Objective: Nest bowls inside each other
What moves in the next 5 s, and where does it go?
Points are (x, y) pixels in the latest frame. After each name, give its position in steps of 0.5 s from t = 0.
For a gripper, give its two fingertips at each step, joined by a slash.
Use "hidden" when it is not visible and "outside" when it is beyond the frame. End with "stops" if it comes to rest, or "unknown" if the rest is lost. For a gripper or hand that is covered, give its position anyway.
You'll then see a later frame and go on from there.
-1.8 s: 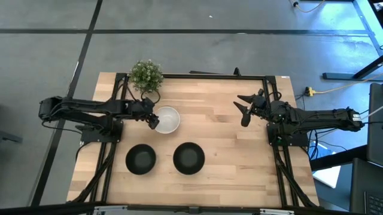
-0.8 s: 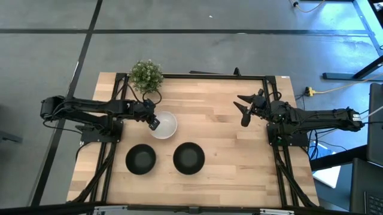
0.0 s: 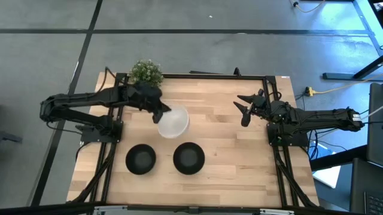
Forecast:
white bowl: (174, 122) (180, 146) (184, 156) stops
black bowl: (141, 159) (141, 159) (141, 159) (141, 159) (141, 159) (141, 159) (141, 159) (141, 159) (141, 159) (145, 160) (149, 159)
robot's left gripper: (170, 110)/(170, 110) (181, 137)/(181, 137) (187, 141)/(187, 141) (187, 139)/(187, 141) (186, 135)/(185, 141) (162, 125)/(163, 132) (147, 136)/(146, 143) (144, 143)/(143, 149) (149, 141)/(150, 147) (150, 143)/(150, 147) (149, 146)/(149, 146)

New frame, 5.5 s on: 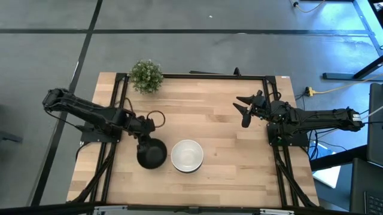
black bowl: (151, 153) (165, 140) (179, 150) (181, 152) (183, 153) stops
robot's left gripper: (151, 139)/(151, 139) (163, 123)/(163, 123) (178, 135)/(178, 135) (182, 136)/(182, 136) (184, 136)/(184, 138) (184, 135)/(184, 138) (184, 125)/(184, 133) (166, 100)/(168, 109) (151, 101)/(152, 109) (143, 94)/(146, 102) (145, 90)/(149, 96)
robot's right gripper: (233, 103)/(237, 98) (233, 103)/(237, 98) (233, 103)/(237, 98) (233, 103)/(237, 98) (233, 104)/(236, 98) (233, 104)/(236, 98) (233, 104)/(236, 98) (234, 104)/(237, 98) (241, 100)/(243, 93) (238, 92)/(240, 86) (235, 86)/(238, 81)

